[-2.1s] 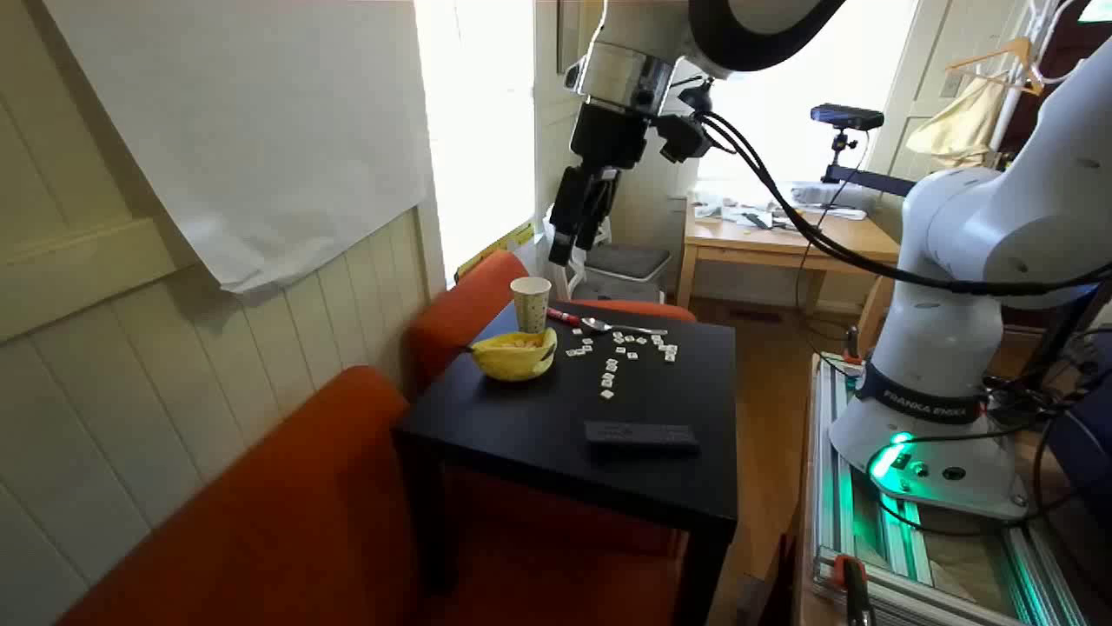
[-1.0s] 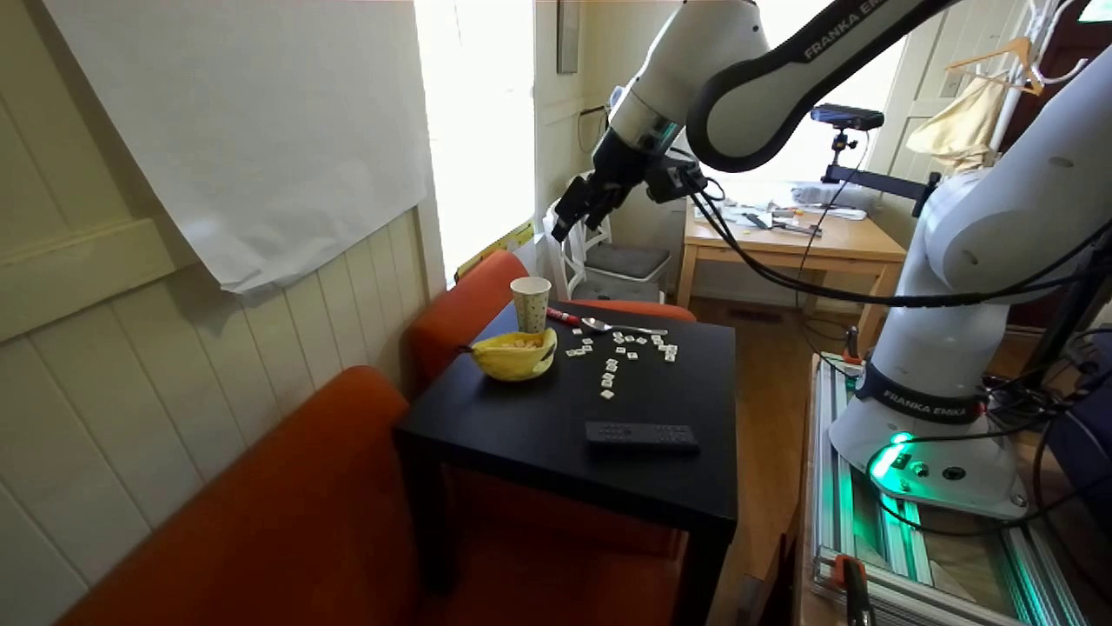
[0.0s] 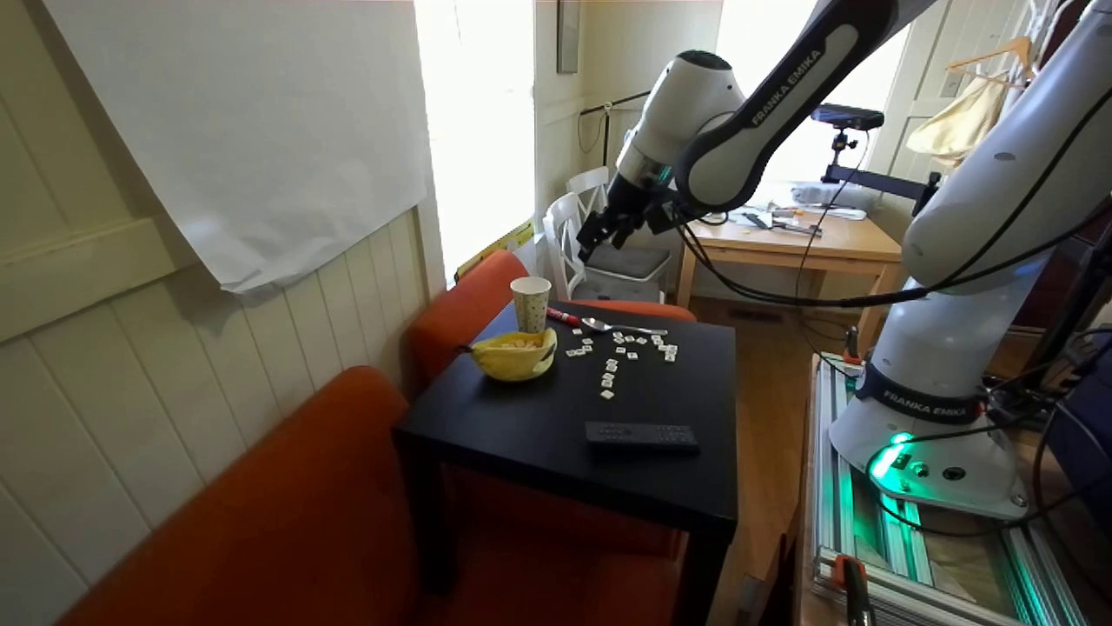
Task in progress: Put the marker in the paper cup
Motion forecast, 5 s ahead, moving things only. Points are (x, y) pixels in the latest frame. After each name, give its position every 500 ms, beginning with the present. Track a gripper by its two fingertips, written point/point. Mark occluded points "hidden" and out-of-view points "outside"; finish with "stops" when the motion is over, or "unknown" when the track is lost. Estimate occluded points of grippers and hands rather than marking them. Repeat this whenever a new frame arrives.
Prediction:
gripper: (613, 246)/(583, 258) (613, 252)/(582, 264) (619, 260)/(591, 272) (619, 259)/(594, 272) (602, 267)/(580, 284) (579, 305)/(557, 326) (594, 304)/(570, 324) stops

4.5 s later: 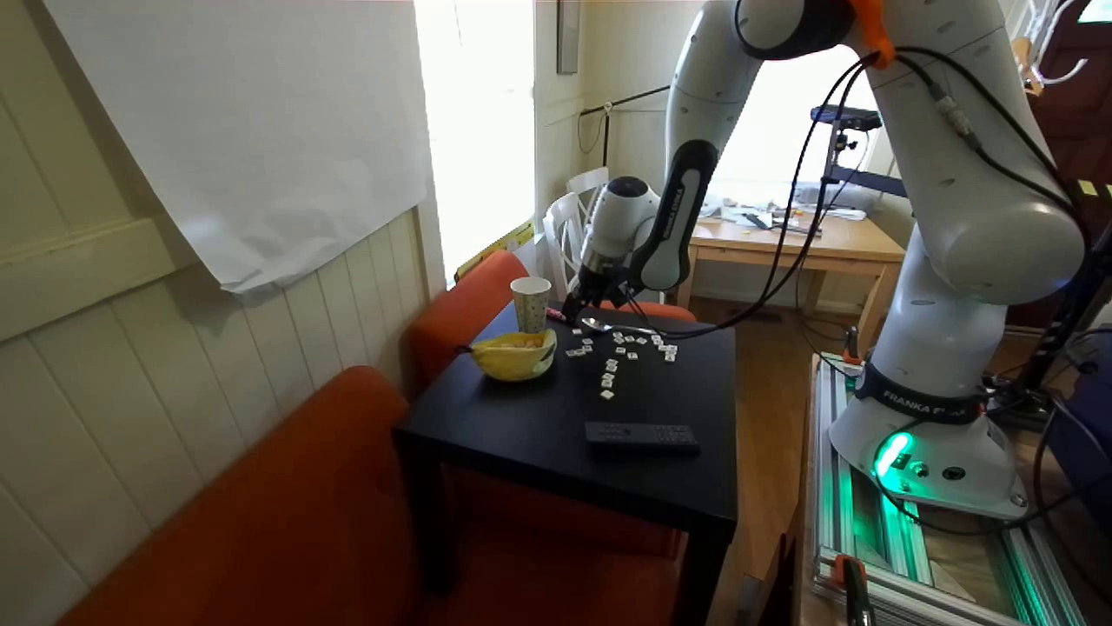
red marker: (563, 317) (563, 317) (563, 317) (564, 312) (567, 291) (569, 264) (559, 245) (554, 234) (552, 238) (551, 261) (547, 276)
gripper: (593, 306)/(570, 324) (588, 307)/(567, 321) (579, 313)/(565, 323) (569, 319)/(565, 322) (581, 297)/(576, 299) (588, 270)/(583, 273) (579, 246)/(575, 250) (578, 229)/(576, 234) (572, 227)/(573, 233) (569, 248)/(570, 253) (565, 267)/(566, 272)

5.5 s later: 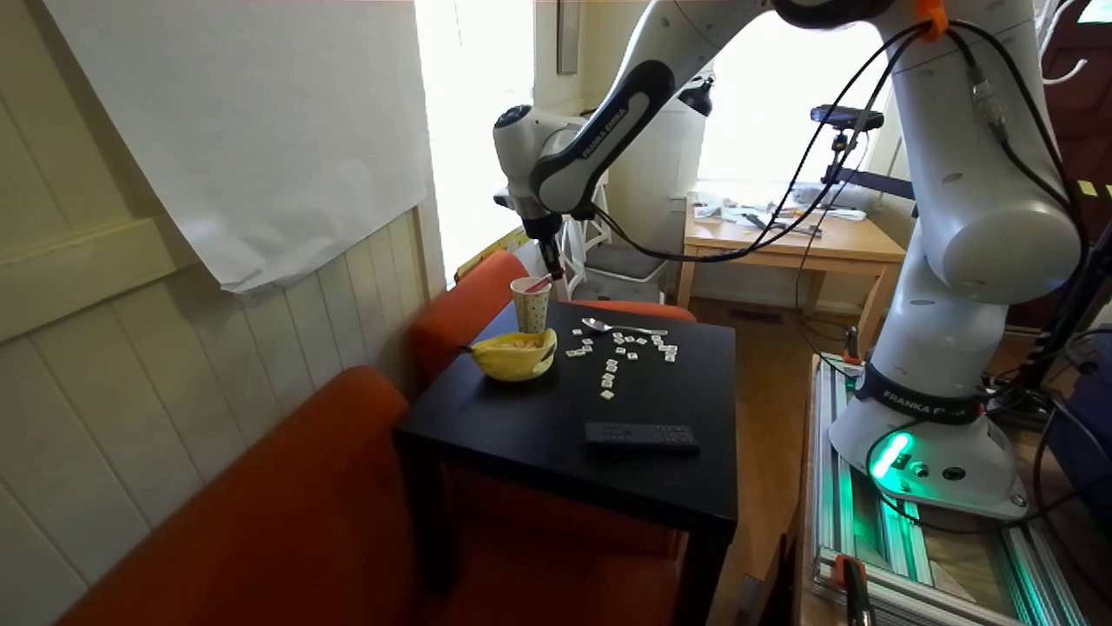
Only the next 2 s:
red marker: (540, 283) (527, 299) stops
gripper: (556, 271)/(557, 276) (547, 260)/(550, 277) (549, 250)/(551, 275) (577, 250)/(567, 268) (597, 239)/(580, 249)

